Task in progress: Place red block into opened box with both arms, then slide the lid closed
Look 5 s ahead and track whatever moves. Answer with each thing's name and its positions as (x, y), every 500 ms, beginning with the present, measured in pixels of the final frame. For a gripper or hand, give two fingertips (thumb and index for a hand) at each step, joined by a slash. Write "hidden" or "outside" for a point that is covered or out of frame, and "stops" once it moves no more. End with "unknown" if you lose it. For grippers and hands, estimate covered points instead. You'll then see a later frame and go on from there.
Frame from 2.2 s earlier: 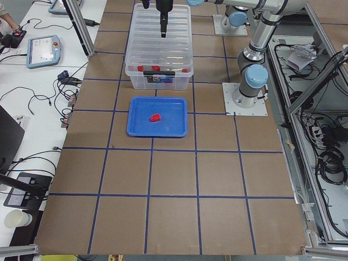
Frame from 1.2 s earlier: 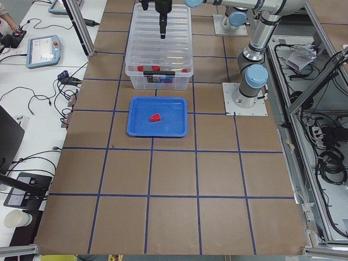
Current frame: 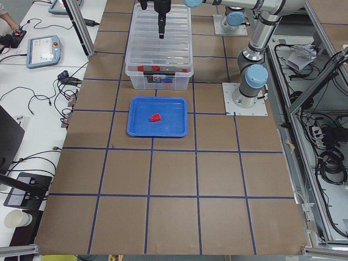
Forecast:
red block: (155, 117) (155, 117) (155, 117) (155, 117) (155, 117) (155, 117) (155, 117) (155, 117) (155, 117) (155, 117) (149, 108)
clear plastic lid: (160, 35) (160, 34) (160, 34) (160, 34) (161, 28) (161, 23) (162, 20) stops
robot's left gripper: (162, 39)/(162, 28) (161, 39)/(162, 28) (161, 39)/(161, 28) (161, 39)/(162, 28) (158, 53)/(157, 41) (154, 85)/(150, 72) (156, 107)/(152, 94) (157, 116)/(153, 104) (159, 121)/(155, 109) (159, 121)/(157, 114) (153, 113)/(152, 109)
robot's right gripper: (163, 2)/outside (163, 8)/(164, 1) (163, 10)/(164, 3) (162, 9)/(163, 2) (163, 5)/outside (163, 0)/outside outside outside outside outside outside

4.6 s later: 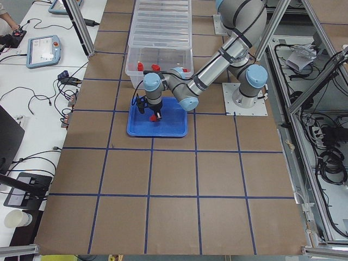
red block: (155, 117) (149, 107) (149, 77) (151, 54) (156, 62) hidden hidden hidden hidden hidden hidden
robot's left gripper: (159, 120)/(157, 115) (153, 111)/(152, 106) (151, 69)/(150, 64) (155, 58)/(155, 54) (160, 66)/(160, 63) (163, 73)/(163, 69) (165, 77)/(164, 73) (160, 74)/(159, 66) (154, 57)/(153, 46) (160, 40)/(159, 29) (160, 36)/(159, 25)

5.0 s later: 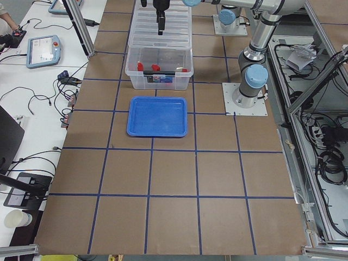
clear plastic lid: (162, 20) (162, 20) (162, 21) (161, 22) (161, 26) (160, 31) (160, 34) stops
robot's right gripper: outside outside outside outside (165, 1)/outside (164, 5)/outside (164, 7)/(165, 0) (164, 8)/(165, 1) (163, 8)/(165, 1) (163, 6)/outside outside

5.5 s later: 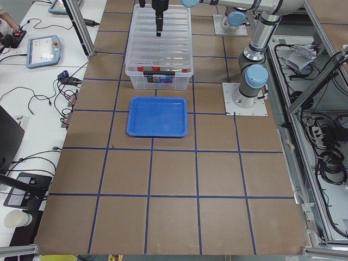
person's hand: (15, 30)/(20, 30) (15, 30)/(20, 30) (15, 30)/(20, 30) (15, 30)/(20, 30) (15, 30)/(20, 30) (15, 30)/(20, 30) (15, 30)/(20, 30) (15, 30)/(20, 30) (15, 30)/(20, 30) (20, 18)/(24, 17) (17, 22)/(20, 24)

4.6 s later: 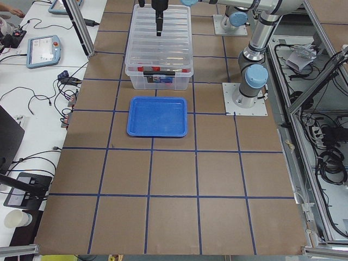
person's hand: (21, 16)/(24, 16) (16, 23)/(20, 25) (16, 24)/(19, 26) (16, 24)/(19, 26) (16, 26)/(19, 27) (15, 29)/(19, 29) stops

